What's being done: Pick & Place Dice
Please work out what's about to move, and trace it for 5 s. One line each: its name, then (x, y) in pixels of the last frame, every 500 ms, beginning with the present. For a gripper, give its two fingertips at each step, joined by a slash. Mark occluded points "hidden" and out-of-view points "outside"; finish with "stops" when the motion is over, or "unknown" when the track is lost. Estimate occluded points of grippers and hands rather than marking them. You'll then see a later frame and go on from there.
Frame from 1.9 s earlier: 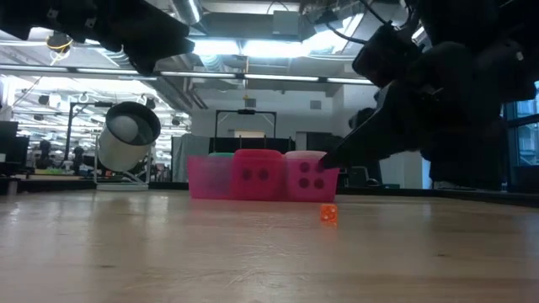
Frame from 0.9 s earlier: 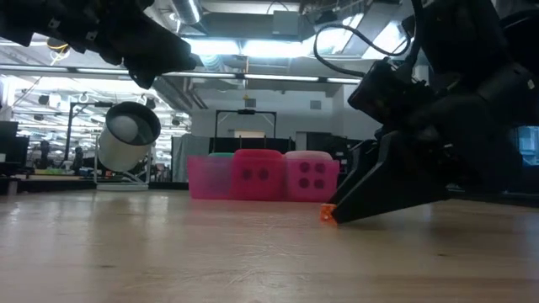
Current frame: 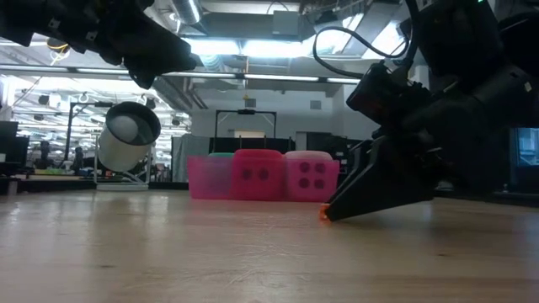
small orange die: (327, 212) (321, 204) (308, 141) (331, 15) (335, 54) (324, 61) (306, 40) (288, 77) (294, 88) (298, 96) (305, 130)
robot's left gripper: (192, 60)/(186, 47) (192, 60)/(186, 47) (192, 58)/(187, 44) (197, 40)/(191, 24) (204, 43)/(205, 31) (218, 63)/(220, 50) (237, 73)/(239, 59) (249, 70)/(250, 58) (247, 81)/(248, 71) (247, 81)/(248, 70) (245, 89)/(246, 79)
robot's right gripper: (330, 217)/(325, 215) (324, 210)/(323, 210) (310, 153)/(308, 154) (332, 16)/(330, 20) (350, 71)/(350, 70) (324, 62)/(323, 61) (309, 35)/(308, 34) (284, 82)/(283, 81) (294, 94)/(294, 95) (296, 84)/(295, 86) (300, 132)/(299, 133)

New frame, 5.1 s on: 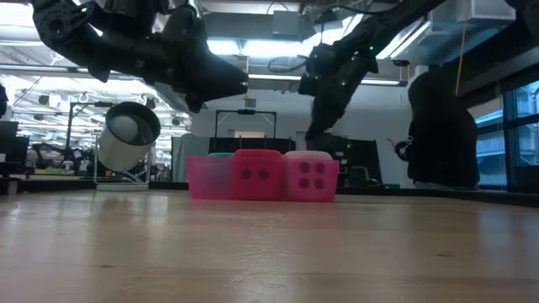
robot's left gripper: (244, 88)/(245, 79) (240, 62)/(239, 51) (237, 60)/(236, 49) (236, 61)/(236, 50) (236, 61)/(236, 50) (236, 64)/(235, 54) (228, 55)/(227, 45) (201, 39)/(199, 30) (174, 28)/(172, 21) (156, 34)/(156, 34) (148, 48)/(148, 48)
robot's right gripper: (304, 138)/(303, 139) (309, 167)/(309, 167) (308, 177)/(307, 177) (307, 177)/(306, 177) (309, 178)/(307, 177) (305, 164)/(303, 164) (305, 151)/(304, 152) (295, 80)/(293, 87) (342, 34)/(341, 36) (381, 10)/(381, 10) (394, 34)/(394, 34)

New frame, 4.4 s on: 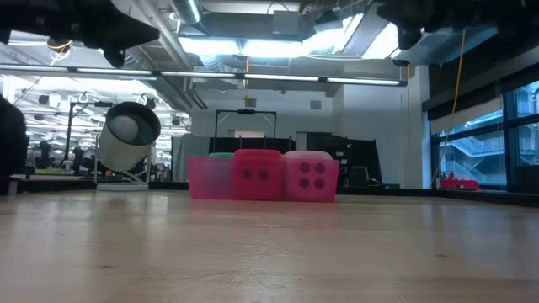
robot's left gripper: (160, 35)/(160, 35) (148, 47)/(148, 47) (147, 60)/(147, 60) (146, 59)/(146, 59) (147, 68)/(147, 68) (140, 67)/(140, 67) (135, 79)/(135, 79) (134, 82)/(134, 82) (134, 83)/(134, 83) (135, 82)/(134, 82) (136, 75)/(136, 75)
robot's right gripper: (376, 10)/(376, 10) (389, 30)/(389, 30) (410, 62)/(410, 62) (424, 64)/(424, 64) (433, 65)/(433, 65) (431, 71)/(431, 71) (434, 82)/(434, 82) stops

